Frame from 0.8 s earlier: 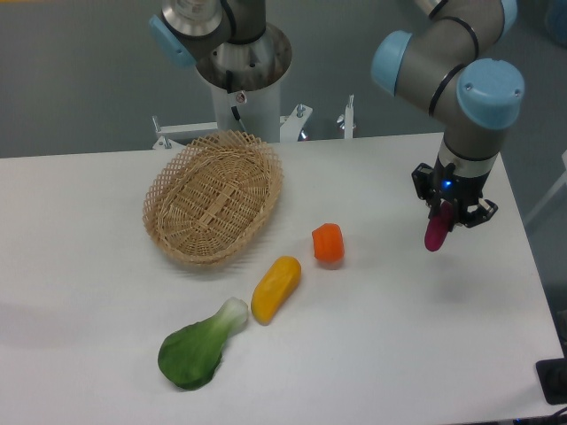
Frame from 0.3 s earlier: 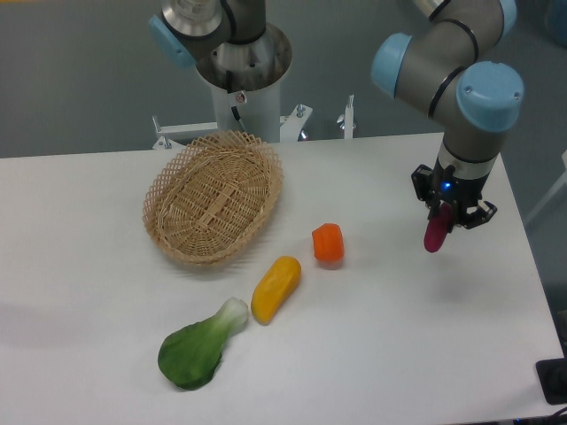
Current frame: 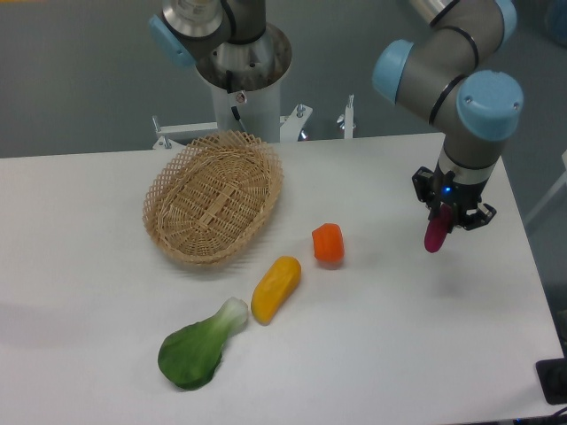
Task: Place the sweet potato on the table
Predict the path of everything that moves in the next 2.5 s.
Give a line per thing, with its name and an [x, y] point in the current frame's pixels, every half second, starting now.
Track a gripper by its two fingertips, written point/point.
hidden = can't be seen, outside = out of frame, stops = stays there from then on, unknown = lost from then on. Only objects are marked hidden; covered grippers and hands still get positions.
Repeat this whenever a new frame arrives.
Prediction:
purple sweet potato: [439, 228] [420, 229] [408, 228] [418, 236] [422, 240] [422, 238]
gripper: [450, 228]/[435, 218] [430, 228]/[416, 218] [422, 227]/[407, 216] [433, 234]/[398, 207] [459, 236]/[420, 210] [477, 236]/[435, 208]

